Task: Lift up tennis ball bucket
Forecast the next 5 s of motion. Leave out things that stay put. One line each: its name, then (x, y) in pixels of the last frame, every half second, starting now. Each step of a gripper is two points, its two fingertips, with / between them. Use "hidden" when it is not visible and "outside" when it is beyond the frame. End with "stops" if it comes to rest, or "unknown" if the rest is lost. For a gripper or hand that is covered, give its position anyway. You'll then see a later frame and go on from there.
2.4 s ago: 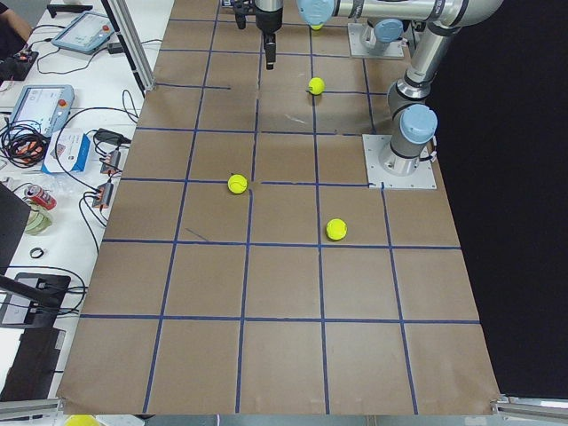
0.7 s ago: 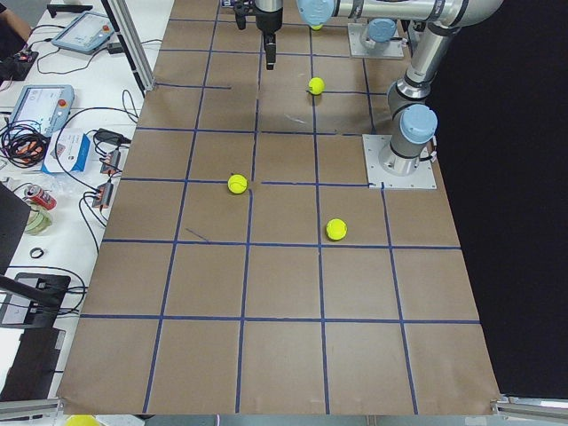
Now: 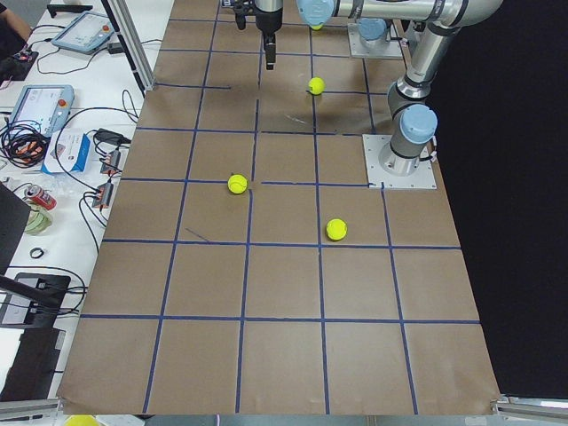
white tennis ball can: hidden hidden hidden hidden hidden hidden hidden hidden (218, 12) (230, 41) (242, 70)
robot's right gripper: outside outside outside outside outside (237, 3)/outside (240, 9)/(242, 3) (234, 6)/(235, 2) (223, 22)/(219, 18) (230, 55)/(222, 52) (250, 77)/(238, 77)

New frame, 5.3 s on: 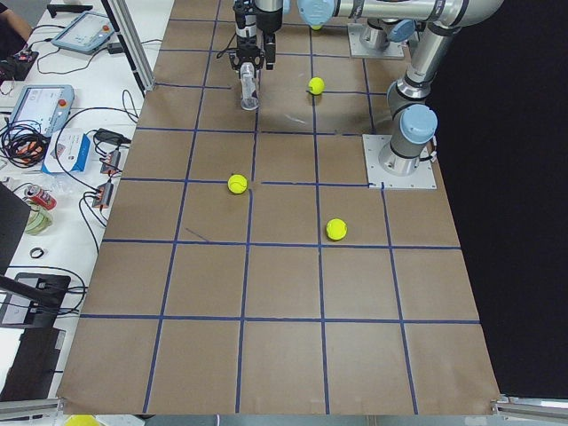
white tennis ball can: (249, 86) (250, 87) (250, 87) (250, 87) (250, 87) (250, 87) (250, 87) (250, 87) (249, 84) (244, 81) (231, 84)
robot's left gripper: (269, 71)/(267, 52) (270, 72)/(268, 54) (267, 81)/(266, 60) (270, 103)/(266, 82) (260, 113)/(255, 91) (256, 106)/(252, 85) (255, 98)/(252, 79) (252, 97)/(250, 82) (250, 84)/(250, 82) (246, 70)/(245, 68) (228, 71)/(228, 69)
robot's right gripper: (255, 80)/(241, 80) (256, 72)/(236, 71) (251, 17)/(231, 12) outside outside outside outside outside outside stops

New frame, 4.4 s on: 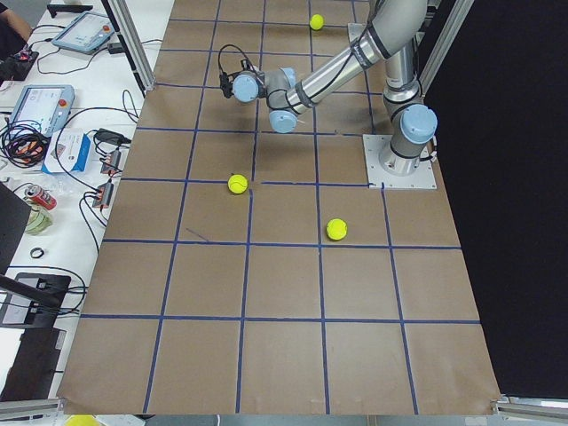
white tennis ball can: (247, 81) (234, 84) (221, 87) stops
robot's left gripper: (247, 72)/(247, 70) (232, 70)/(232, 68) (221, 71)/(221, 69) (222, 69)/(223, 68) (224, 68)/(225, 67) (224, 70)/(225, 69) (223, 72)/(226, 69) (220, 65)/(233, 55) (232, 58)/(242, 45) (252, 70)/(255, 54) (259, 73)/(261, 56)

